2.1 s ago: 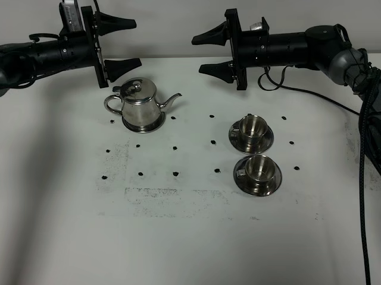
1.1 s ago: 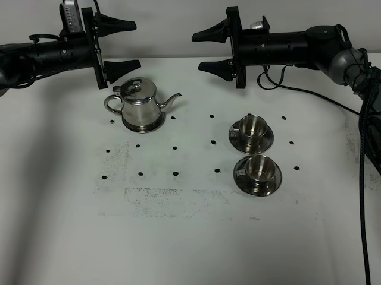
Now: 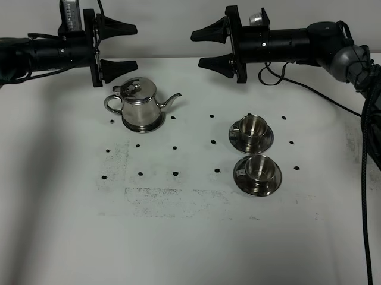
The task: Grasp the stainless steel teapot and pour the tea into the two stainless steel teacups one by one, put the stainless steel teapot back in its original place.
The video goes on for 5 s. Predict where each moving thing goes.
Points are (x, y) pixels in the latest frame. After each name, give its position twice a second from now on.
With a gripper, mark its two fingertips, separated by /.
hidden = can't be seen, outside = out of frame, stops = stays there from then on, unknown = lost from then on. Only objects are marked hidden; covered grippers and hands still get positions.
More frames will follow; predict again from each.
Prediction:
left gripper: (136, 30)/(136, 65) (113, 6)/(108, 41) (103, 0)/(89, 30) (101, 4)/(85, 35) (99, 8)/(81, 39) stops
right gripper: (191, 36)/(199, 62) (209, 33)/(225, 53) (242, 8)/(267, 19) outside outside outside outside outside outside outside outside

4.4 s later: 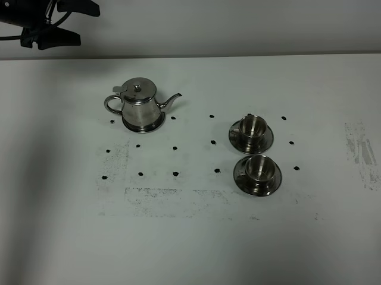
left gripper: (99, 11)/(80, 40) (99, 11)/(80, 40) (99, 11)/(80, 40) (82, 5)/(55, 24) outside outside (7, 125)/(1, 118) (48, 78)/(14, 72) (90, 81)/(56, 70) (100, 94)/(65, 82) (101, 103)/(68, 92)

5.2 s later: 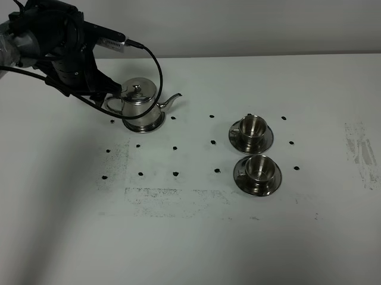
left gripper: (99, 106)/(67, 96) (109, 79)/(80, 71) (109, 93)/(79, 83) (111, 97)/(80, 87) (108, 108)/(77, 98) (119, 118)/(89, 108) (115, 135)/(85, 124) (121, 140)/(90, 129) (123, 142)/(91, 131) (124, 144)/(91, 133) (130, 144)/(98, 135)

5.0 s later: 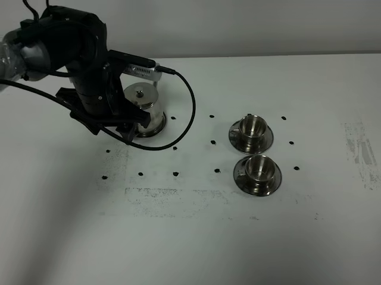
left gripper: (129, 144)/(96, 134) (140, 147)/(110, 139) (144, 133)/(114, 126) (144, 132)/(114, 125) (143, 130)/(114, 124) (143, 130)/(113, 123) (143, 129)/(113, 123) (143, 128)/(113, 122) (143, 128)/(114, 122) (145, 131)/(115, 125) (145, 130)/(116, 123)

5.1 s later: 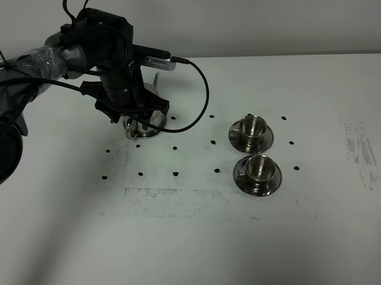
stainless steel teapot: (143, 108) (143, 108) (143, 108) (143, 106) (144, 102) (147, 91) (162, 78) (176, 80) (188, 83) (198, 85) (206, 87)
left gripper: (145, 129)/(117, 123) (146, 128)/(117, 122) (144, 128)/(120, 122) (139, 127)/(126, 125) (137, 123)/(128, 123) (137, 110)/(128, 108) (144, 96)/(138, 91) (150, 97)/(149, 90) (159, 96)/(160, 90) (168, 95)/(170, 88) (177, 94)/(179, 87)

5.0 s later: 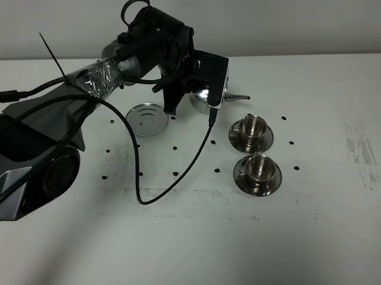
stainless steel teapot: (207, 87) (214, 87) (217, 87) (218, 87) (218, 87) (219, 87) (220, 87) stops
left gripper: (177, 94)/(180, 87) (183, 91)/(186, 85) (186, 89)/(189, 82) (187, 86)/(190, 80) (188, 83)/(191, 77) (189, 81)/(193, 74) (191, 79)/(194, 72) (193, 77)/(196, 70) stops

